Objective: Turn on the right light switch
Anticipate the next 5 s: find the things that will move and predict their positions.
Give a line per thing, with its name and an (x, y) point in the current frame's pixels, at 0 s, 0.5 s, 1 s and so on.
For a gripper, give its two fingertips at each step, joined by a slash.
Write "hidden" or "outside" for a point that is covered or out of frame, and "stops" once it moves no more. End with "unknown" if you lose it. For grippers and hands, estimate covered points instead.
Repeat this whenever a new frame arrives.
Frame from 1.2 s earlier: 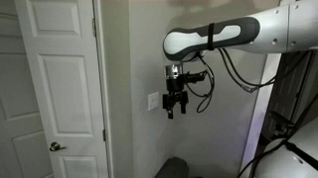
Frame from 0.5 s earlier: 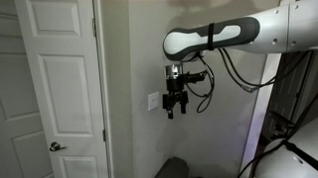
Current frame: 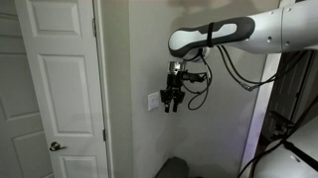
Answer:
gripper: (175, 112)/(167, 112) (167, 108)/(166, 108) (159, 102)/(159, 102) (160, 96)/(159, 96) (163, 94)/(163, 94) (165, 99)/(165, 99) (162, 96)/(162, 96) (158, 99)/(158, 99) stops

